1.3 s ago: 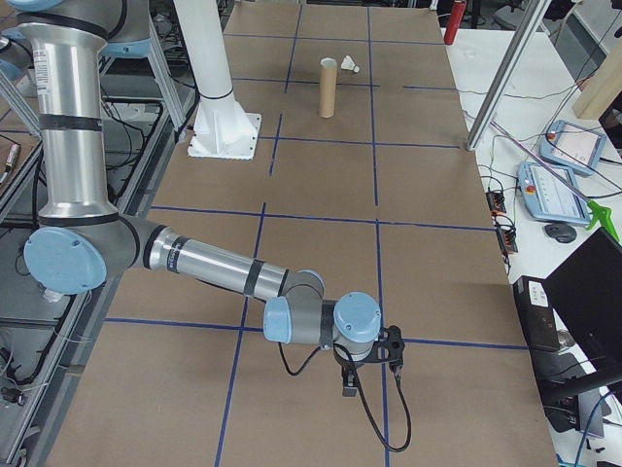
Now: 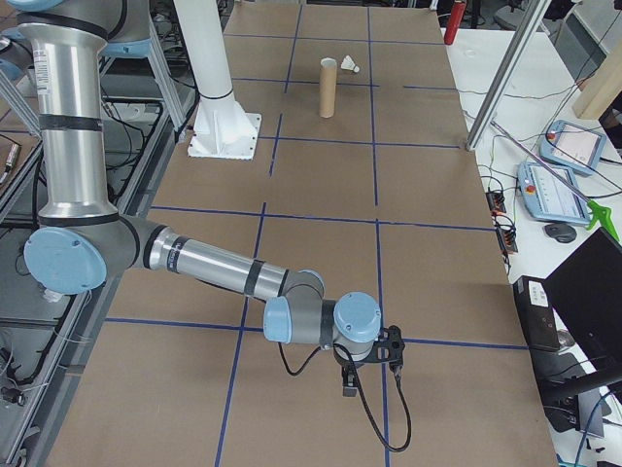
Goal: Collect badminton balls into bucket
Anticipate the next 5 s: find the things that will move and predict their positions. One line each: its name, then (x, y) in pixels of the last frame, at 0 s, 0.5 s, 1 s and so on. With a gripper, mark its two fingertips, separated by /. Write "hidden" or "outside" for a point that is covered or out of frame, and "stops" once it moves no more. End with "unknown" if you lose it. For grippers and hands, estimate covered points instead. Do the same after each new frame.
white shuttlecock: (349, 64) (349, 64) (349, 64) (349, 64) (349, 64) (348, 64) (346, 61) (344, 59) (349, 50) (349, 42) (340, 38)
left gripper: outside outside outside (348, 42)/(358, 40) (343, 52)/(354, 49) (339, 59)/(350, 55) (340, 56)/(347, 53) (340, 53)/(344, 52) (345, 45)/(348, 44) (346, 37)/(349, 36) (337, 33)/(340, 32)

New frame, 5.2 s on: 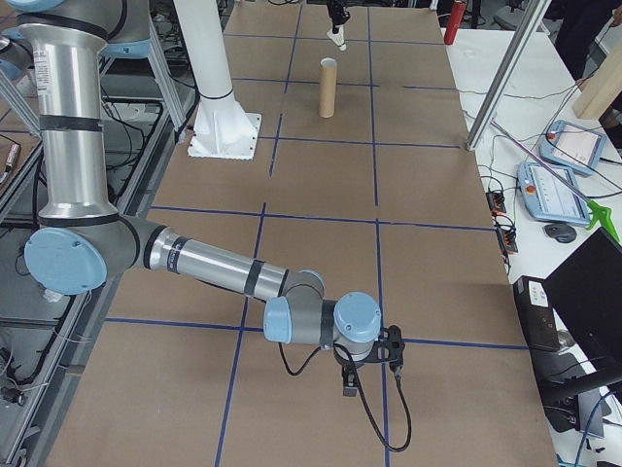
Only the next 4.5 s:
white shuttlecock: (337, 37) (334, 49) (330, 60) (328, 66) stops
left gripper: (334, 32)/(337, 31) (331, 39)/(334, 38) (328, 47)/(331, 44) (327, 51)/(329, 48) outside outside outside outside outside outside

